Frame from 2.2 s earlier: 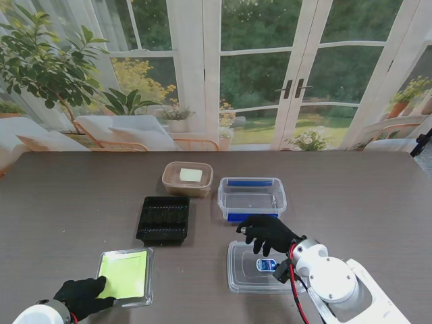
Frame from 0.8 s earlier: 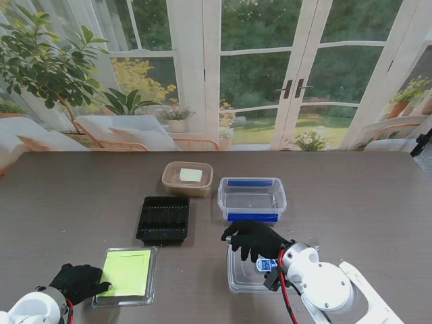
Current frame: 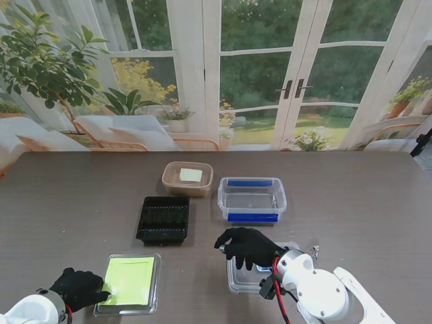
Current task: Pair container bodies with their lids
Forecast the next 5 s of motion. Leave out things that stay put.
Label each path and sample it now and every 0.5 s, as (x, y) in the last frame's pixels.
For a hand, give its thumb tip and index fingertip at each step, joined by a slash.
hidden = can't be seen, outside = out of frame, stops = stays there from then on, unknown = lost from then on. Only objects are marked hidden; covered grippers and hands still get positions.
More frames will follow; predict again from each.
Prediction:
clear lid with green paper: (129, 284) (140, 281) (149, 278) (150, 278) (150, 278) (150, 278) (152, 278) (154, 280) stops
left hand: (109, 295)/(103, 282) (120, 288)/(114, 276) (129, 283)/(123, 272) (126, 283)/(121, 272) (121, 275)/(115, 267) (126, 270)/(124, 266) (129, 271)/(126, 268) (131, 274)/(127, 274) (134, 276)/(129, 274) (138, 277)/(130, 274) (139, 277)/(131, 275)
right hand: (221, 249)/(215, 247) (211, 254)/(206, 252) (203, 259)/(199, 256) (202, 263)/(196, 258) (195, 268)/(191, 263) (194, 270)/(189, 266) (189, 277)/(184, 272) (184, 282)/(179, 276) (183, 283)/(181, 276) stops

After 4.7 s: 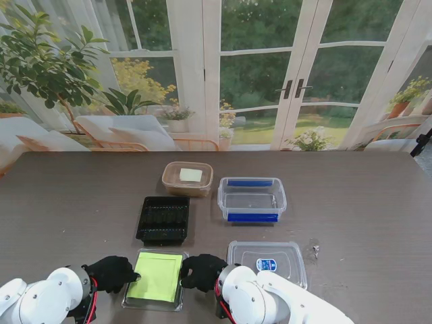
clear lid with green paper: (156, 279) (156, 281) (156, 273) (156, 265) (157, 255) (159, 244) (156, 227) (158, 222) (160, 217) (162, 214) (163, 215)
left hand: (139, 277)/(131, 274) (139, 278)/(132, 275) (139, 270)/(131, 267) (139, 261)/(131, 259) (140, 251)/(132, 249) (143, 241)/(135, 238) (139, 225)/(132, 223) (141, 219)/(135, 219) (144, 213)/(138, 214) stops
right hand: (182, 283)/(182, 275) (180, 285)/(181, 278) (179, 277)/(181, 269) (178, 269)/(181, 261) (178, 259)/(182, 250) (179, 244)/(184, 238) (173, 225)/(180, 219) (176, 219)/(181, 214) (178, 213)/(182, 209) (180, 210)/(184, 206) (183, 210)/(185, 206)

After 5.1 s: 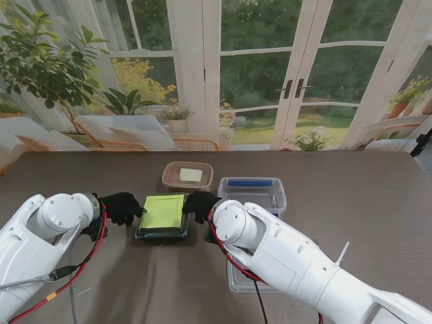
right hand: (183, 211)/(186, 207) (185, 211)/(187, 207) (186, 212)/(188, 208) (190, 213)/(192, 209) (191, 215)/(193, 212) (190, 217)/(193, 213) (191, 215)/(193, 212) (191, 214)/(193, 211) (187, 215)/(190, 211) stops

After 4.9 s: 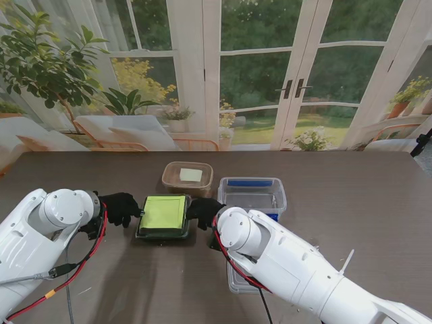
left hand: (143, 213)/(138, 215) (141, 211)/(136, 213) (139, 206)/(134, 207) (148, 199)/(144, 202) (153, 196)/(149, 199) (154, 198)/(149, 200) (154, 200)/(149, 202) (155, 200)/(149, 203) (154, 200)/(149, 204) (149, 200)/(144, 202) (143, 205)/(138, 206)
right hand: (186, 217)/(189, 212) (186, 217)/(189, 212) (186, 212)/(188, 208) (181, 217)/(179, 218) (178, 221)/(174, 224) (178, 222)/(174, 226) (178, 223)/(174, 227) (178, 224)/(174, 229) (178, 225)/(174, 230) (179, 221)/(176, 225) (185, 216)/(185, 214)

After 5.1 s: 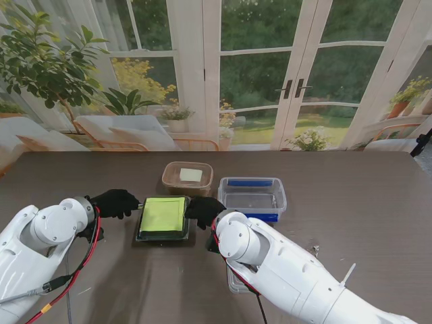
clear lid with green paper: (163, 218) (161, 218) (153, 223) (140, 227) (138, 226) stops
black plastic tray: (163, 221) (161, 221) (153, 225) (141, 230) (139, 229) stops
left hand: (142, 206)/(137, 207) (140, 218)/(134, 220) (134, 225)/(128, 227) (123, 232)/(117, 233) (124, 234)/(121, 221) (128, 235)/(129, 205) (146, 239)/(155, 207) (153, 241)/(163, 209) (156, 245)/(163, 217) (155, 249)/(161, 219) (146, 250)/(153, 216)
right hand: (186, 215)/(187, 212) (182, 220)/(184, 217) (173, 227)/(177, 223) (161, 232)/(166, 228) (169, 226)/(173, 221) (182, 218)/(186, 212) (204, 220)/(207, 213) (211, 221)/(213, 214) (211, 223)/(215, 216) stops

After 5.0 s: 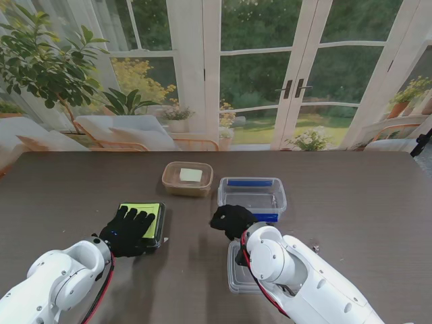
clear lid with green paper: (136, 225) (130, 221) (121, 215) (111, 205) (109, 198) (107, 192) stops
black plastic tray: (136, 227) (130, 223) (121, 217) (112, 208) (110, 200) (108, 195) stops
left hand: (146, 250)/(153, 216) (140, 243)/(146, 212) (130, 234)/(137, 205) (115, 223)/(127, 196) (111, 215)/(123, 188) (108, 206)/(119, 179) (108, 207)/(119, 176) (128, 206)/(135, 176) (149, 212)/(151, 182) (161, 219)/(161, 190) (170, 222)/(168, 195)
right hand: (211, 225)/(214, 218) (209, 227)/(212, 220) (206, 228)/(209, 221) (201, 224)/(205, 219) (199, 221)/(203, 216) (198, 219)/(202, 215) (198, 219)/(202, 215) (204, 215)/(207, 211) (215, 218)/(215, 212) (224, 218)/(223, 211) (232, 216)/(232, 207)

